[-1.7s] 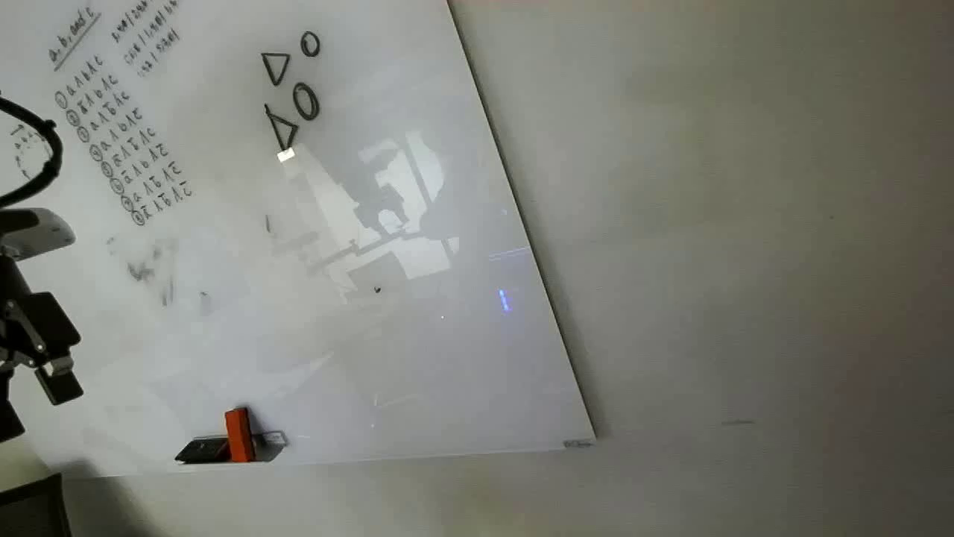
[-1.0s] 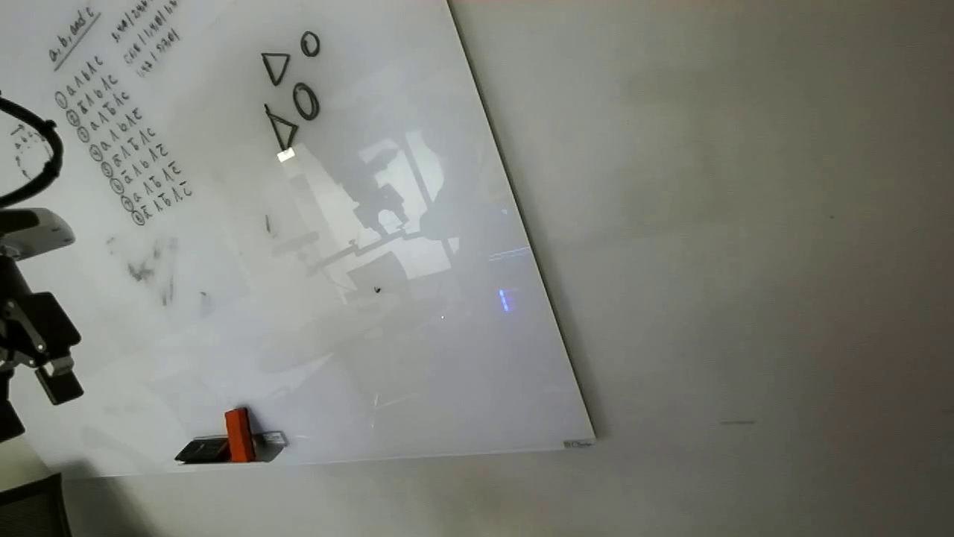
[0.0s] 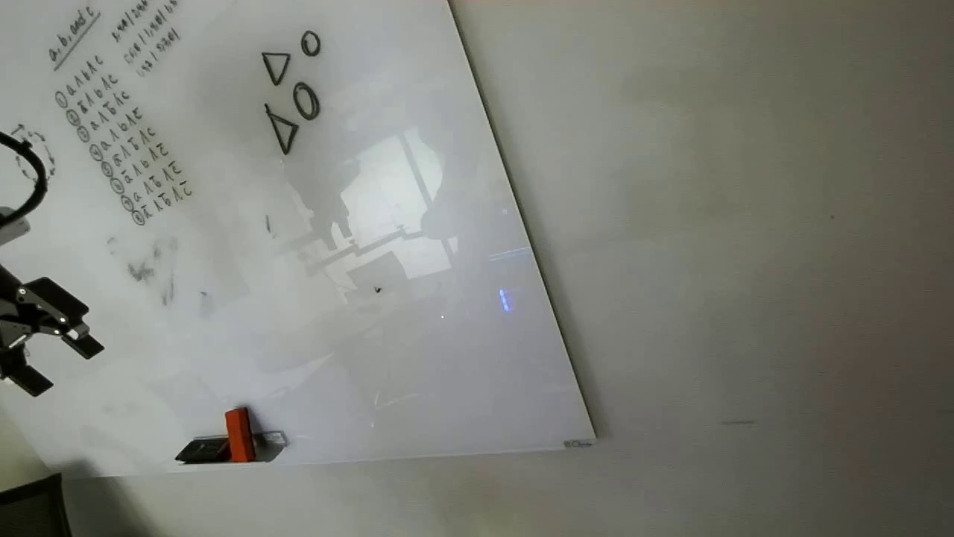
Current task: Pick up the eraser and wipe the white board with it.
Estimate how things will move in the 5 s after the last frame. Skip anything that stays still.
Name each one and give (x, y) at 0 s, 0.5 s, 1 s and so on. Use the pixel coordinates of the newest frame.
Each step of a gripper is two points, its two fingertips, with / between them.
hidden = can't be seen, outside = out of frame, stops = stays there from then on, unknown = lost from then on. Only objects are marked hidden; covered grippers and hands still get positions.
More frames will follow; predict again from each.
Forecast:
gripper: (98, 354)/(50, 388) (103, 356)/(61, 390) (125, 389)/(90, 419) (151, 408)/(117, 432) (153, 412)/(119, 436) (167, 409)/(141, 429) (174, 426)/(150, 441) (173, 429)/(149, 443) (178, 422)/(154, 433) (196, 437)/(168, 446) (195, 437)/(166, 447)

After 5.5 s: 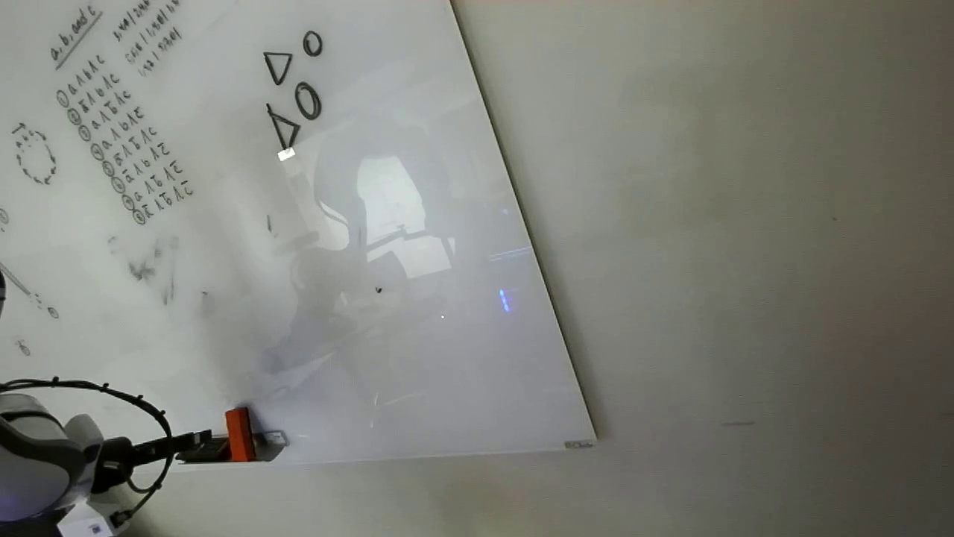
gripper: (208, 437)/(181, 445) (220, 448)/(194, 454) (226, 438)/(202, 444) (231, 438)/(207, 442) (238, 442)/(216, 442) (246, 444)/(224, 445) (245, 437)/(223, 439) (246, 433)/(225, 434) (248, 437)/(228, 436) (249, 435)/(229, 435) (249, 435)/(236, 436)

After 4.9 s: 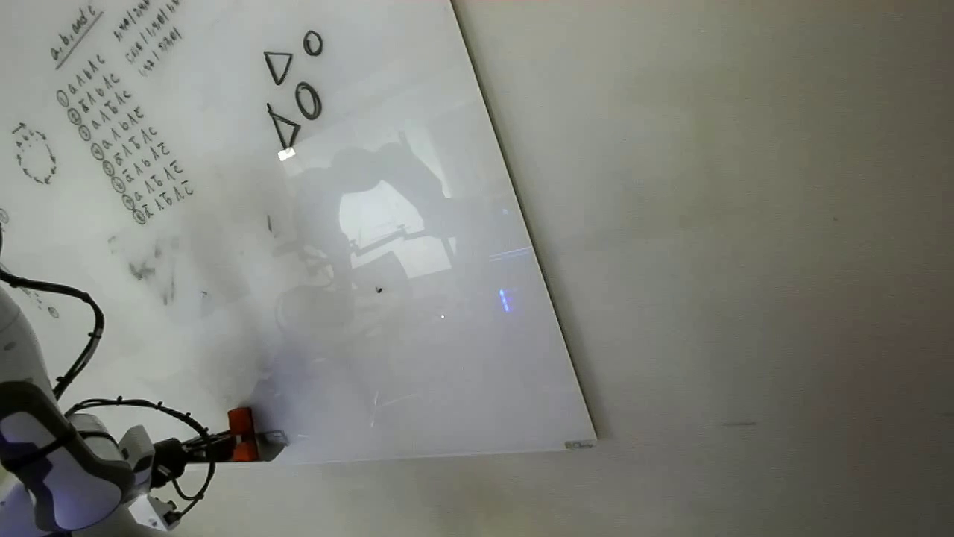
red eraser: (243, 434) (244, 434) (232, 431) (210, 406) (193, 356) (183, 317) (176, 300) (171, 278) (171, 235) (181, 160) (201, 127)
gripper: (250, 435)/(234, 435) (249, 435)/(237, 436) (236, 434)/(224, 437) (214, 409)/(202, 414) (195, 355)/(184, 364) (181, 303)/(171, 315) (180, 306)/(170, 318) (180, 300)/(170, 312) (155, 224)/(142, 238) (178, 152)/(166, 169) (201, 119)/(189, 138)

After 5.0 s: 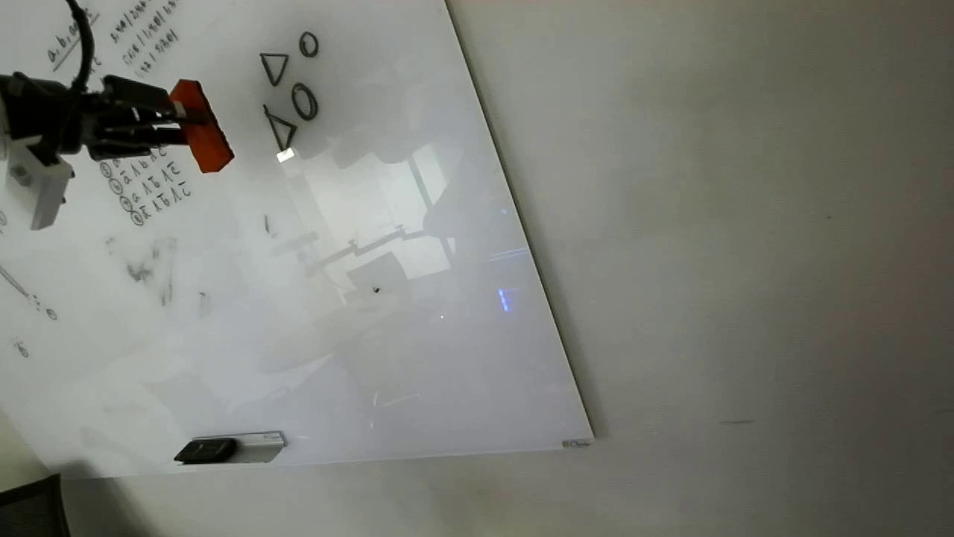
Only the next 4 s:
red eraser: (201, 127) (219, 139) (224, 115) (233, 91) (250, 96) (259, 83) (271, 43) (298, 32) (309, 41)
gripper: (201, 119)/(189, 138) (221, 132)/(204, 149) (231, 108)/(211, 126) (235, 72)/(218, 93) (253, 90)/(232, 107) (267, 73)/(242, 87) (280, 32)/(252, 45) (310, 17)/(283, 32) (323, 34)/(297, 48)

